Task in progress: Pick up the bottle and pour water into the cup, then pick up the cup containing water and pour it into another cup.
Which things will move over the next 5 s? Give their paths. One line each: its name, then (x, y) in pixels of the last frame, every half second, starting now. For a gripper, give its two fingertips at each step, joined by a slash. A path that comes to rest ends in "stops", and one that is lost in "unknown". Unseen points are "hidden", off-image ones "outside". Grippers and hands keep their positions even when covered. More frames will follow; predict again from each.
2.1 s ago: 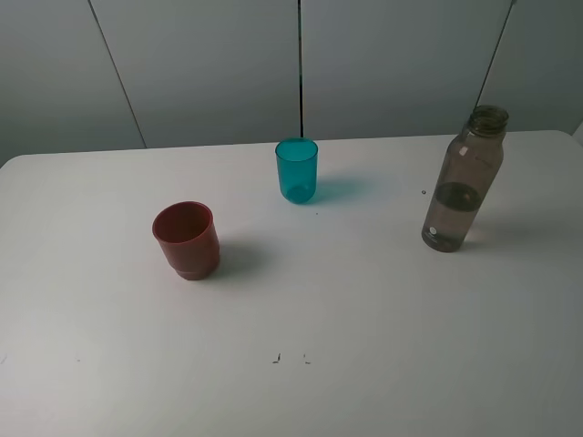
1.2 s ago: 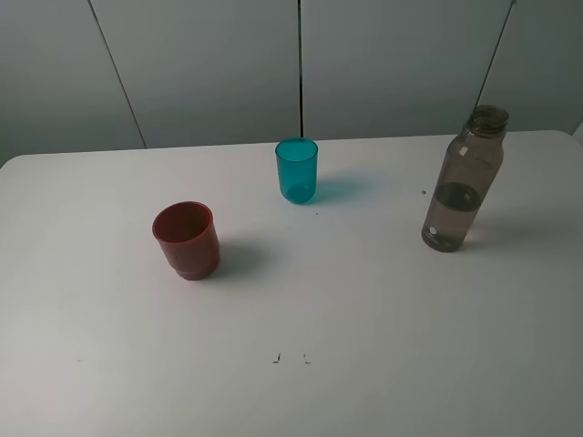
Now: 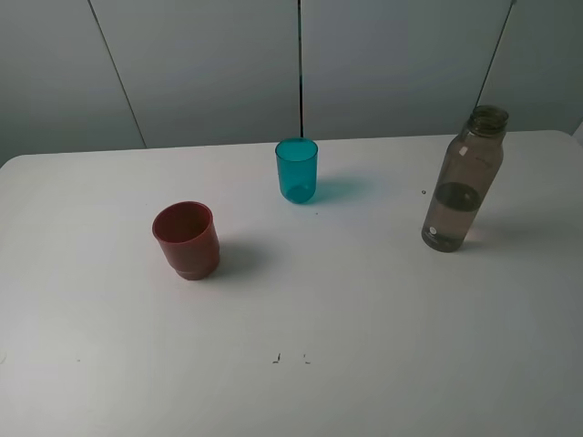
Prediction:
black robot gripper: outside outside (527, 211)/(581, 209) (508, 215)/(569, 212) (476, 220)/(547, 217) (448, 225)/(525, 220) (436, 224)/(511, 214) (424, 207)/(494, 197) (422, 207)/(489, 200) (419, 205)/(484, 201) (417, 197)/(481, 194)

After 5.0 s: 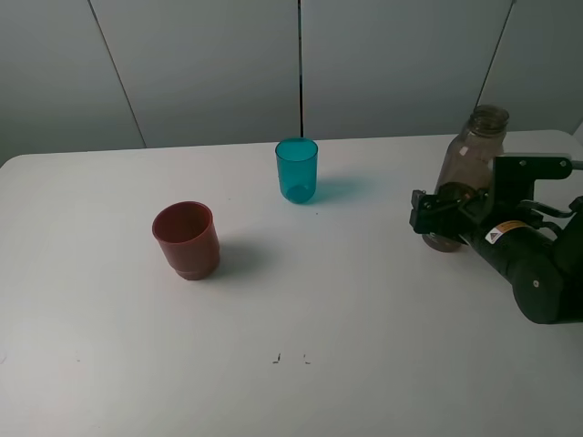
smoky transparent bottle: (465, 180) (464, 180) (464, 179) (462, 179) (465, 154) (431, 104) (394, 66) (355, 66) (334, 71) (334, 86) (338, 103)
black robot gripper: (416, 197)/(481, 193) (420, 195)/(480, 193) (426, 193)/(477, 192) (425, 193)/(476, 192) (424, 169)/(479, 169) (395, 123)/(448, 116) (365, 90)/(415, 74) (335, 94)/(376, 72) (321, 97)/(355, 67) (324, 109)/(354, 76) (327, 124)/(354, 90)

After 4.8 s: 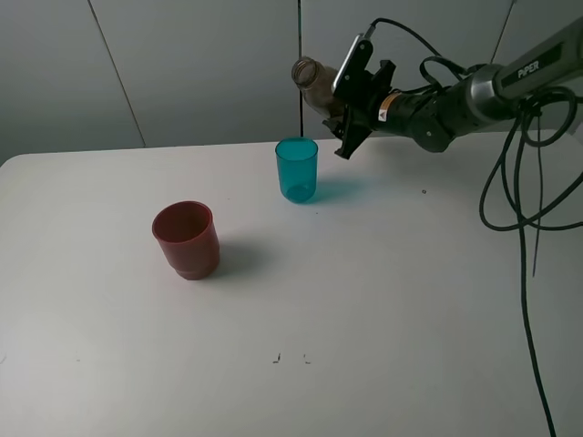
black robot gripper: (326, 123)/(355, 90) (329, 126)/(352, 89) (336, 124)/(351, 85) (345, 118)/(351, 77) (349, 116)/(350, 75) (351, 115)/(347, 74) (353, 114)/(345, 74) (355, 113)/(343, 73) (356, 111)/(341, 72) (358, 109)/(340, 71) (359, 107)/(339, 70)

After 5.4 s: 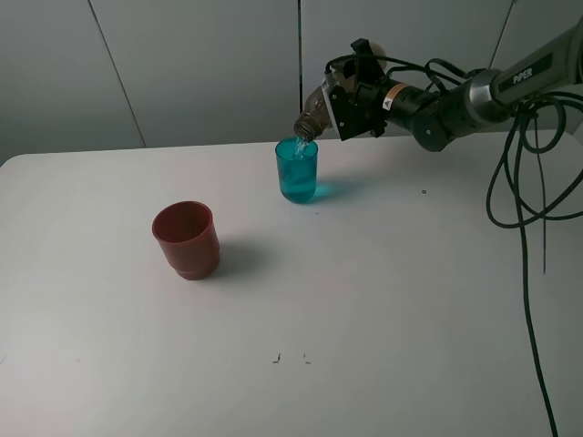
smoky transparent bottle: (342, 91) (342, 90) (341, 90) (342, 87) (345, 76) (359, 63) (395, 63) (423, 100) (421, 117) (419, 124) (419, 128)
black robot gripper: (360, 105)/(338, 69) (360, 104)/(337, 69) (358, 105)/(338, 68) (351, 104)/(345, 66) (342, 98)/(359, 63) (340, 89)/(379, 64) (360, 89)/(412, 83) (390, 123)/(434, 120) (391, 138)/(432, 132) (389, 144)/(431, 138) (385, 148)/(435, 141)

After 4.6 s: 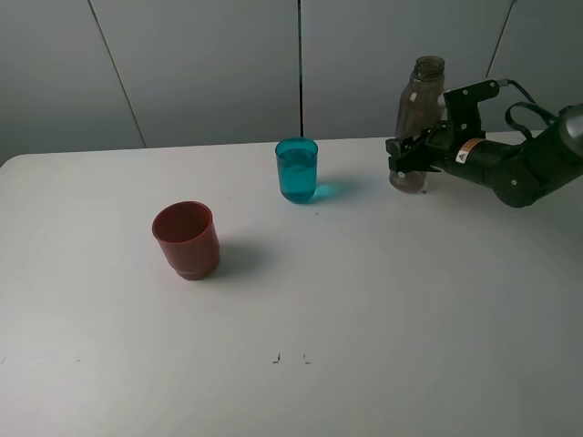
black robot gripper: (389, 146)/(431, 139) (384, 149)/(436, 141) (386, 159)/(446, 147) (394, 182)/(457, 163) (375, 198)/(435, 177) (323, 190)/(378, 168) (291, 184)/(342, 162) (279, 184)/(330, 162) (270, 185)/(322, 163) (266, 180)/(318, 160) (264, 179)/(316, 159)

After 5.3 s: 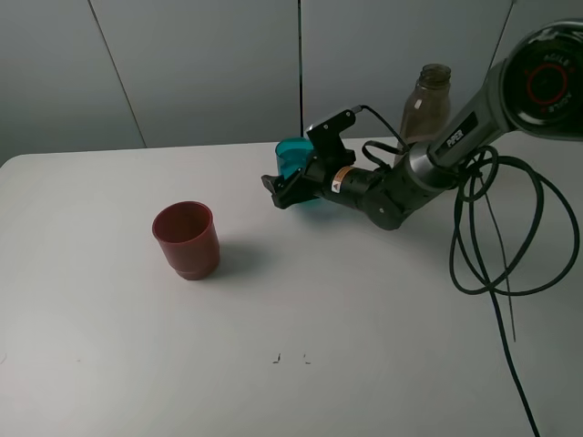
teal translucent cup: (297, 170) (294, 170) (291, 169) (272, 155) (251, 153) (234, 151) (217, 149) (206, 149) (204, 152) (201, 156) (199, 157)
black robot gripper: (264, 180)/(316, 159) (266, 179)/(313, 161) (268, 178)/(310, 162) (248, 170)/(290, 149) (227, 172)/(268, 144) (211, 172)/(251, 140) (196, 172)/(234, 137) (187, 173)/(222, 134) (190, 177)/(216, 133) (198, 180)/(205, 131) (200, 181)/(195, 127)

